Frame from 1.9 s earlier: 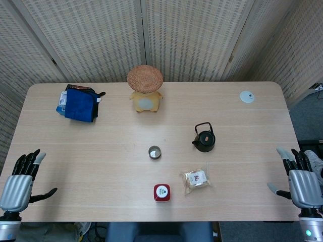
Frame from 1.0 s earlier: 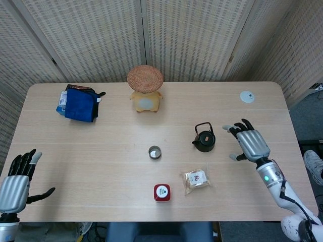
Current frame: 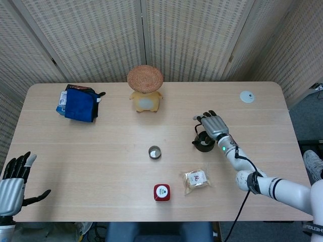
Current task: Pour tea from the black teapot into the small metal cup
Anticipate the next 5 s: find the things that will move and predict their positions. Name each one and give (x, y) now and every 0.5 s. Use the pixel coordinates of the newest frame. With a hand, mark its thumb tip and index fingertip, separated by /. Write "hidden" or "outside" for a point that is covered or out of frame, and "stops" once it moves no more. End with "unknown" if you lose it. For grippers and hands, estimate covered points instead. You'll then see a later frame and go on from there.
black teapot: (204, 140) (204, 140) (203, 142) (204, 143) (205, 145) (205, 145) (205, 145) (205, 146) (206, 146) (207, 147) (209, 149)
left robot hand: (50, 190)/(36, 155) (49, 190)/(34, 155) (47, 191)/(32, 156) (46, 192)/(29, 157) (45, 193)/(28, 158) (44, 194)/(27, 160) stops
right robot hand: (201, 143)/(194, 118) (200, 142)/(193, 119) (198, 143)/(191, 120) (204, 151)/(195, 126) (217, 160)/(204, 139) (219, 165)/(208, 147) (217, 168)/(208, 150) (217, 170)/(207, 152) (218, 173)/(208, 153) (219, 174)/(210, 154) (219, 169)/(211, 153)

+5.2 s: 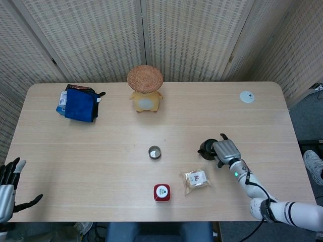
black teapot: (210, 149) (214, 150) (217, 149) (216, 148) (204, 142) (186, 140) (173, 139) (167, 137) (166, 136) (165, 135) (166, 133)
left robot hand: (43, 195)/(26, 160) (45, 193)/(28, 159) (45, 193)/(29, 158) (44, 194)/(27, 159) (42, 194)/(24, 160) (40, 195)/(21, 161) (39, 197)/(19, 163) (37, 199)/(17, 165) (36, 200)/(15, 166) (35, 201)/(14, 168) (35, 202)/(13, 168)
right robot hand: (219, 167)/(212, 152) (212, 156)/(214, 144) (207, 153)/(215, 142) (207, 147)/(214, 141) (196, 140)/(201, 136) (177, 139)/(180, 134) (162, 141)/(165, 134) (156, 144)/(156, 136) (153, 147)/(152, 138) (152, 150)/(149, 140) (152, 150)/(149, 139)

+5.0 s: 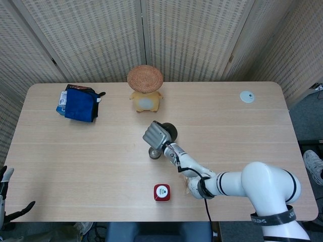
black teapot: (166, 133) (166, 132) (166, 132) (165, 133) (166, 136) (178, 138) (202, 138) (205, 139) (202, 140) stops
left robot hand: (35, 202)/(13, 168) (35, 202)/(13, 168) (34, 202)/(13, 169) (34, 202)/(13, 169) (36, 201)/(15, 168) (41, 200)/(22, 165) (50, 197)/(34, 161) (51, 197)/(35, 162) (51, 196)/(36, 161) (50, 197)/(35, 162) (49, 197)/(34, 163)
right robot hand: (152, 150)/(149, 139) (152, 150)/(149, 139) (152, 150)/(149, 140) (152, 151)/(149, 140) (154, 148)/(152, 139) (167, 142)/(168, 135) (193, 136)/(196, 131) (196, 137)/(199, 132) (194, 138)/(198, 133) (194, 145)/(197, 132) (195, 146)/(197, 129)

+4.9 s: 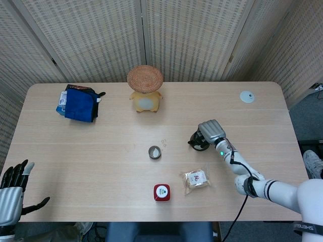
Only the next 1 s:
left robot hand: (49, 198)/(34, 163) (48, 196)/(32, 161) (52, 192)/(38, 156)
right robot hand: (195, 147)/(197, 131) (197, 144)/(196, 123) (227, 147)/(225, 117)

